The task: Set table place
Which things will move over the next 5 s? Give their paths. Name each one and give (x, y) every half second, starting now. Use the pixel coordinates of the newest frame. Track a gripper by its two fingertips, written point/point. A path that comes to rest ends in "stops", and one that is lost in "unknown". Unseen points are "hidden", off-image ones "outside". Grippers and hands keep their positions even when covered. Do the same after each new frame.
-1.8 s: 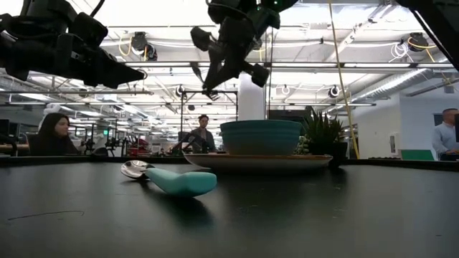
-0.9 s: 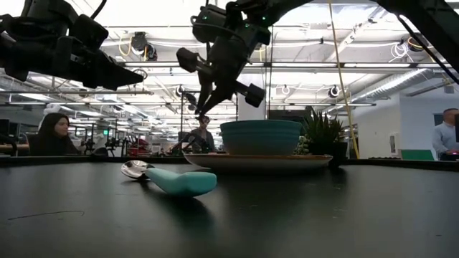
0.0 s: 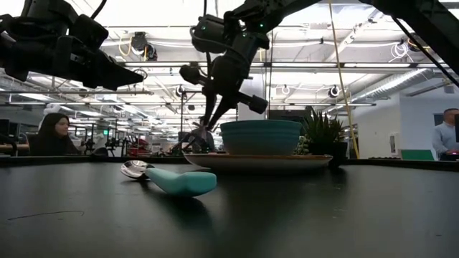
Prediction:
fork with blue handle: (202, 129) (203, 129) (208, 108) (213, 86) (240, 64) (287, 91) (313, 94) (337, 135) (349, 164) (354, 186) (356, 192)
right gripper: (204, 128)/(209, 130) (205, 128)/(209, 130) (209, 111)/(214, 113) (214, 95)/(219, 96) (237, 87)/(243, 89) (275, 115)/(281, 114) (290, 121)/(299, 120) (306, 151)/(317, 150) (315, 169)/(327, 168) (323, 182)/(334, 180) (320, 185)/(336, 183)

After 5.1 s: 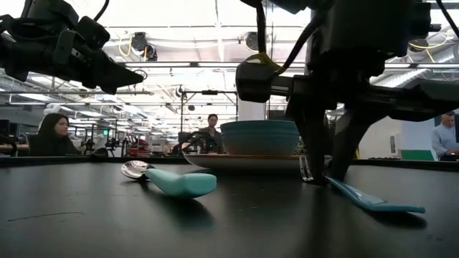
left gripper: (143, 78)/(142, 76) (143, 78)/(142, 76) (143, 78)/(142, 76) (142, 83)/(141, 80) (142, 83)/(141, 80) (142, 83)/(141, 80) (144, 81)/(143, 78) (146, 78)/(144, 75) (170, 70)/(169, 67) (210, 58)/(210, 54) (233, 72)/(235, 68)
right gripper: (319, 185)/(336, 183) (289, 92)/(317, 94) outside outside outside (341, 45)/(343, 44) (341, 46)/(343, 44) (341, 47)/(343, 45) (341, 49)/(343, 47) (341, 52)/(343, 50) (341, 55)/(343, 53)

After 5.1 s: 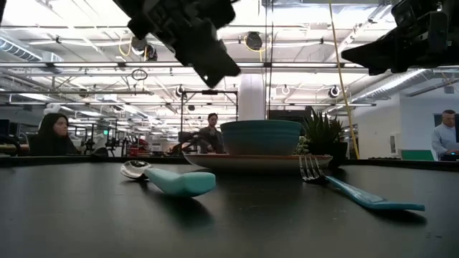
left gripper: (237, 75)/(240, 70) (237, 80)/(240, 74) (263, 91)/(269, 85) (290, 99)/(309, 89) (292, 125)/(322, 107) (287, 156)/(327, 130) (290, 87)/(334, 71) (347, 92)/(377, 78) (403, 82)/(427, 72) (343, 111)/(366, 102) (317, 135)/(350, 121)
right gripper: (341, 55)/(343, 53) (340, 59)/(342, 57) (340, 58)/(342, 56) (340, 61)/(342, 59) (339, 64)/(341, 62) (339, 66)/(341, 64) (339, 65)/(341, 63) (339, 67)/(341, 65) stops

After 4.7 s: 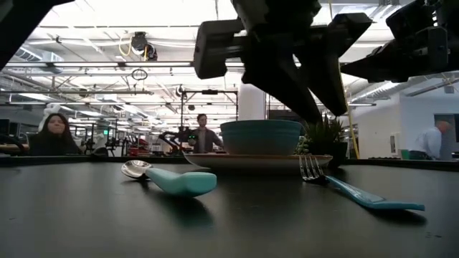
fork with blue handle: (356, 191) (356, 191) (356, 191) (356, 191) (358, 192) (359, 193) (362, 193) (376, 186) (377, 146) (349, 75) (272, 46)
left gripper: (319, 123)/(342, 115) (316, 142)/(355, 126) (302, 171)/(350, 158) (293, 186)/(346, 174) (299, 187)/(347, 174) (317, 185)/(346, 175) (324, 185)/(337, 179) (328, 180)/(336, 175) (329, 152)/(336, 147) (297, 100)/(306, 95) (248, 71)/(256, 67)

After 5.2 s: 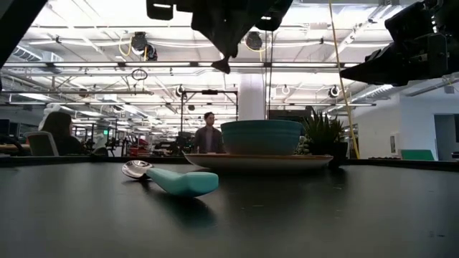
fork with blue handle: (242, 34) (239, 32) (249, 40) (232, 43) (208, 42) (210, 60) (214, 91) (217, 114) (217, 110) (214, 118) (215, 125)
left gripper: (228, 59)/(235, 56) (229, 52)/(236, 50) (235, 67)/(241, 64) (220, 63)/(226, 61) (204, 53)/(210, 51) (206, 67)/(211, 64) (208, 97)/(213, 95) (210, 121)/(214, 119) (211, 121)/(216, 118) (209, 128)/(214, 126) (209, 135)/(213, 133)
right gripper: (339, 75)/(341, 72) (339, 75)/(341, 72) (339, 75)/(341, 72) (339, 75)/(341, 72) (339, 74)/(341, 72) (338, 75)/(340, 73) (338, 79)/(340, 77) stops

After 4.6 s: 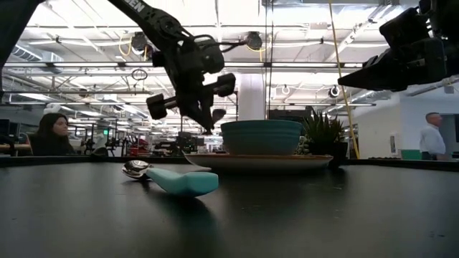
fork with blue handle: (214, 120) (215, 126) (216, 133) (218, 139) (219, 142) (221, 146) (222, 150) (222, 153) hidden hidden hidden
left gripper: (209, 130)/(213, 128) (209, 136)/(214, 134) (210, 142)/(214, 140) (210, 147)/(214, 145) (210, 150)/(214, 147) (210, 152)/(214, 150) (209, 155)/(214, 152) (210, 158)/(214, 156) (210, 161)/(216, 158) stops

